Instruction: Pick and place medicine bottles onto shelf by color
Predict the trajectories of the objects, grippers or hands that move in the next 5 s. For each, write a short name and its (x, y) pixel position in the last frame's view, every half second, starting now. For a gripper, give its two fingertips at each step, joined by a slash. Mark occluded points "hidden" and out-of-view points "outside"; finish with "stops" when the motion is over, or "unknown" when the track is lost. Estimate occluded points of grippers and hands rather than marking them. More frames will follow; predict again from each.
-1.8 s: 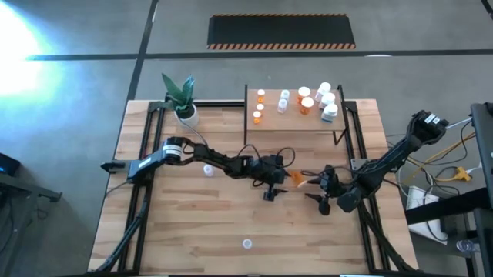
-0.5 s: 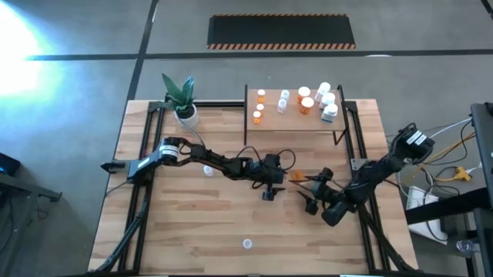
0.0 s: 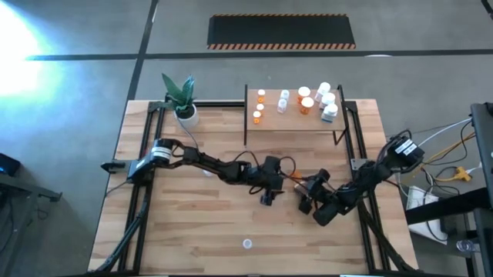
large orange pill bottle with white cap: (297, 178) (290, 191) (297, 190) (296, 190) (295, 191) hidden hidden hidden hidden (294, 162) (307, 127)
robot's left gripper: (287, 176)/(284, 190) (289, 179)/(285, 193) (289, 183)/(283, 195) (292, 180)/(286, 193) (291, 174)/(287, 188) (272, 171)/(271, 185) (258, 172)/(261, 185) (258, 173)/(261, 187) (257, 174)/(260, 188) (261, 178)/(264, 192) (261, 178)/(264, 192)
robot's right gripper: (295, 189)/(301, 179) (298, 199)/(299, 194) (303, 194)/(305, 189) (311, 195)/(313, 184) (298, 207)/(298, 196) (296, 208)/(294, 195) (297, 197)/(290, 184) (300, 200)/(294, 189) (290, 200)/(288, 192) (287, 160)/(291, 153) (300, 121)/(305, 117)

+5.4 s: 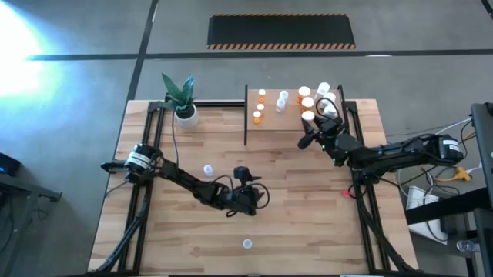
small white medicine bottle: (209, 170) (209, 170) (209, 170) (209, 170) (209, 170) (221, 174) (251, 184) (267, 192) (267, 199) hidden (270, 199)
robot's left gripper: (261, 178)/(264, 192) (261, 178)/(264, 192) (261, 178)/(264, 192) (241, 184)/(244, 200) (193, 179)/(202, 188) (198, 160)/(204, 163) (226, 172)/(227, 173) (226, 179)/(226, 180) (227, 178)/(228, 180) (229, 180)/(230, 182) (232, 183)/(232, 184)
robot's right gripper: (303, 117)/(309, 114) (296, 117)/(303, 113) (297, 117)/(308, 111) (286, 148)/(292, 137) (287, 196)/(289, 184) (285, 191)/(288, 180) (278, 197)/(281, 186) (281, 196)/(282, 182) (271, 202)/(270, 189) (265, 208)/(264, 199) (272, 200)/(272, 195)

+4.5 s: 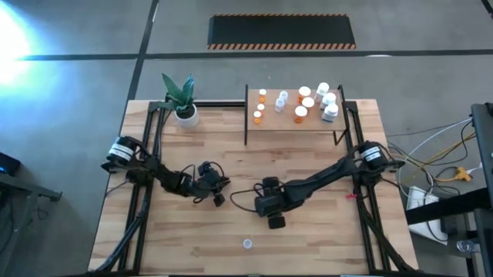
small white medicine bottle: hidden (270, 199) (273, 194) (277, 191) (277, 190) (272, 188) (268, 189) (277, 190) (290, 190) (293, 192) (293, 193)
robot's left gripper: (229, 180)/(230, 182) (232, 183)/(232, 184) (264, 193)/(264, 196) (271, 194)/(270, 208) (277, 184)/(277, 197) (257, 172)/(260, 185) (243, 165)/(247, 178) stops
robot's right gripper: (265, 208)/(264, 199) (272, 200)/(272, 195) (272, 194)/(272, 188) (279, 195)/(279, 190) (280, 195)/(280, 189) (274, 191)/(275, 186) (264, 194)/(265, 189) (271, 195)/(273, 186) (279, 196)/(281, 182) (295, 193)/(296, 180) (294, 196)/(295, 184)

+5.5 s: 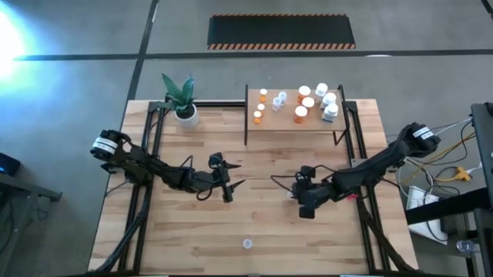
small white medicine bottle: (293, 195) (221, 204) (204, 192) (200, 173) (200, 165) (223, 175) (254, 168) (258, 164) (262, 160) (266, 156) (278, 116)
robot's left gripper: (241, 167)/(245, 179) (241, 169)/(242, 182) (188, 188)/(191, 200) (196, 170)/(198, 182) (197, 165)/(198, 174) (222, 174)/(223, 179) (256, 168)/(256, 175) (263, 167)/(263, 174) (264, 166)/(264, 174) (258, 160)/(260, 176) (235, 145)/(242, 158)
robot's right gripper: (291, 196)/(292, 191) (287, 191)/(287, 191) (278, 193)/(279, 186) (273, 193)/(274, 185) (275, 202)/(275, 196) (274, 199)/(274, 191) (265, 177)/(268, 166) (259, 171)/(263, 159) (259, 171)/(261, 163) (265, 158)/(268, 152) (276, 115)/(280, 111)

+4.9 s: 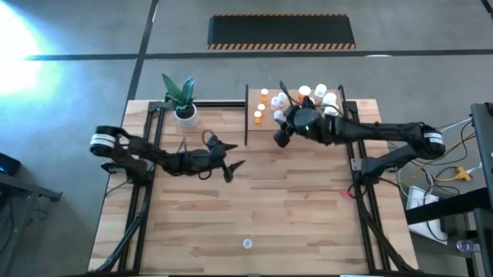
small white medicine bottle: (247, 243) (247, 243) (247, 243) (247, 243) (247, 243) (247, 243) (247, 244) (254, 228) (273, 170) (280, 124) (278, 122)
robot's left gripper: (239, 147)/(245, 161) (228, 143)/(235, 156) (228, 145)/(235, 158) (230, 152)/(236, 166) (229, 150)/(236, 164) (230, 164)/(236, 177) (231, 173)/(237, 186) stops
robot's right gripper: (276, 118)/(280, 114) (272, 115)/(276, 111) (273, 116)/(279, 109) (275, 131)/(280, 119) (275, 217)/(271, 203) (264, 246)/(259, 231) (245, 253)/(242, 239) (243, 238)/(243, 231) (268, 163)/(270, 156) (273, 120)/(276, 116) (271, 119)/(276, 114)

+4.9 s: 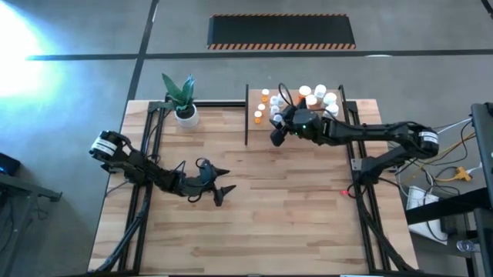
robot's left gripper: (230, 172)/(236, 185) (230, 172)/(236, 185) (230, 172)/(236, 185) (230, 172)/(236, 185) (231, 172)/(237, 185) (227, 145)/(234, 159) (221, 119)/(226, 130) (208, 100)/(210, 106) (212, 94)/(216, 97) (225, 109)/(227, 113) (225, 110)/(227, 114)
robot's right gripper: (270, 118)/(275, 114) (271, 119)/(276, 113) (269, 119)/(278, 110) (274, 116)/(283, 105) (288, 132)/(294, 121) (297, 131)/(301, 122) (291, 115)/(293, 110) (308, 105)/(308, 105) (297, 108)/(297, 106) (291, 104)/(293, 90) (291, 110)/(293, 93)

